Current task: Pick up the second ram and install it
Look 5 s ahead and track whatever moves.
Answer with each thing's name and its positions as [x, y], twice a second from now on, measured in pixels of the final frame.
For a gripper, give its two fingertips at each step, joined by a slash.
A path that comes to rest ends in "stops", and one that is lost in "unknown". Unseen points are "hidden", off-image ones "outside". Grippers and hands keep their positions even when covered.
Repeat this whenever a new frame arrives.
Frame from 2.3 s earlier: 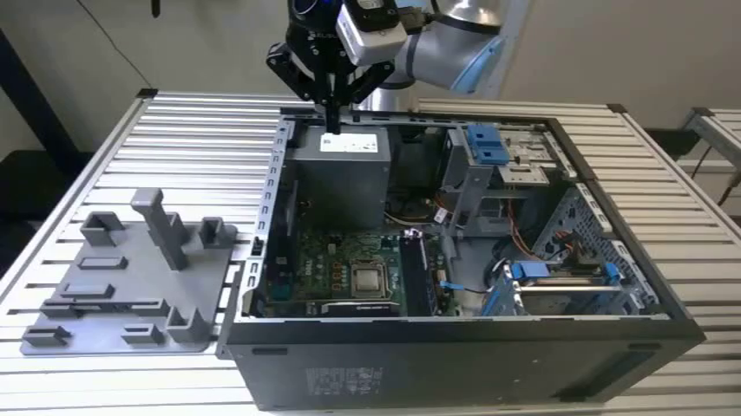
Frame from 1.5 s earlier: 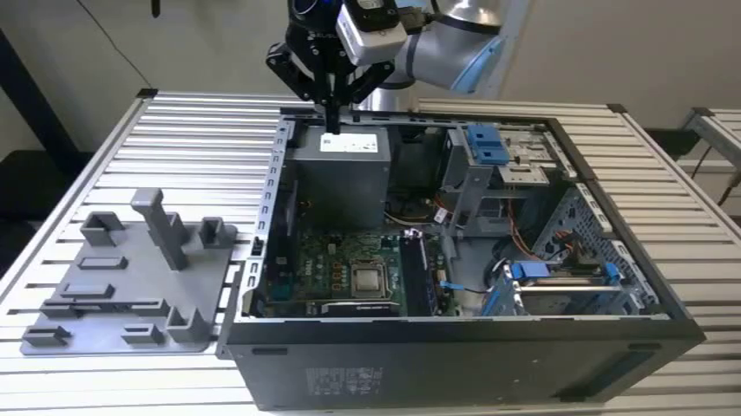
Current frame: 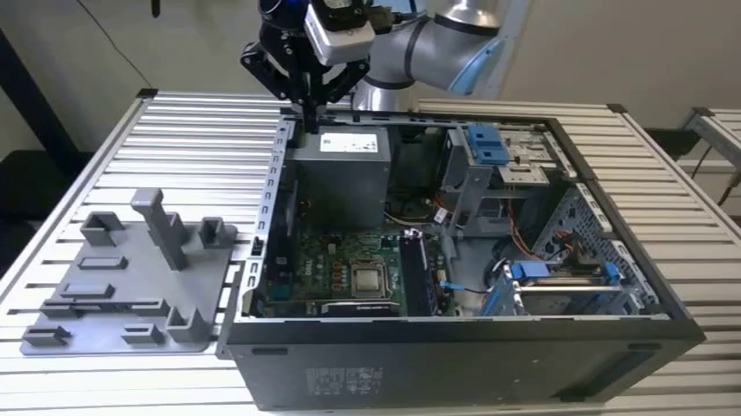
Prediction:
gripper: [313, 127]/[313, 127] [307, 127]/[306, 127] [296, 127]/[296, 127] [287, 127]/[286, 127] [278, 127]/[277, 127] [269, 127]/[268, 127] [260, 127]/[260, 127] [251, 127]/[251, 127] [242, 127]/[241, 127] [232, 127]/[231, 127] [221, 127]/[221, 127]

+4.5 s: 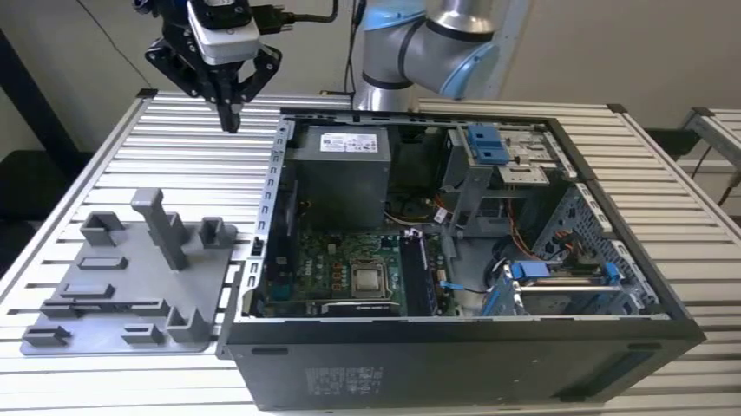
gripper: [232, 127]/[231, 127] [221, 127]/[221, 127] [209, 127]/[209, 127] [195, 127]/[195, 126] [182, 126]/[181, 126] [164, 126]/[164, 126] [148, 126]/[147, 126] [144, 127]/[143, 127] [133, 128]/[132, 128] [122, 128]/[121, 128] [111, 128]/[111, 128]

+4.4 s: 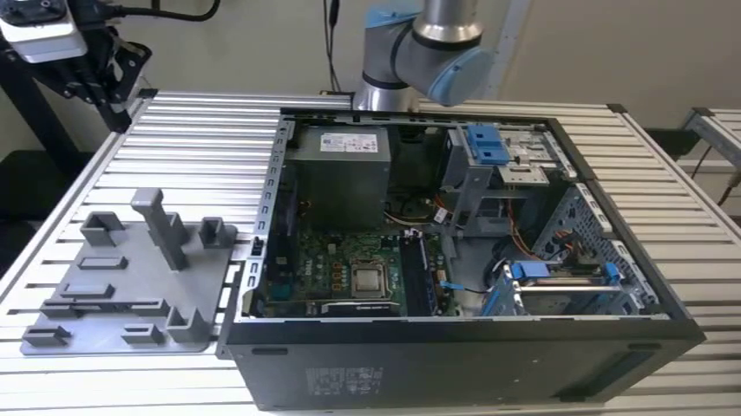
gripper: [124, 128]/[124, 128] [113, 128]/[113, 128] [106, 129]/[106, 129] [102, 133]/[101, 133] [95, 141]/[94, 141] [87, 148]/[87, 148] [77, 152]/[77, 152] [71, 156]/[71, 156] [70, 156]/[70, 156] [68, 158]/[67, 158] [65, 164]/[64, 164]

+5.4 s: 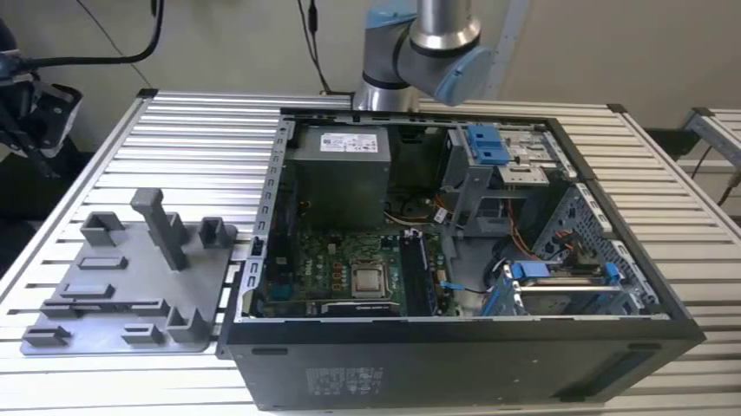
gripper: [61, 171]/[60, 171] [56, 180]/[55, 180] [50, 189]/[49, 189] [42, 197]/[42, 197] [38, 201]/[38, 201] stops

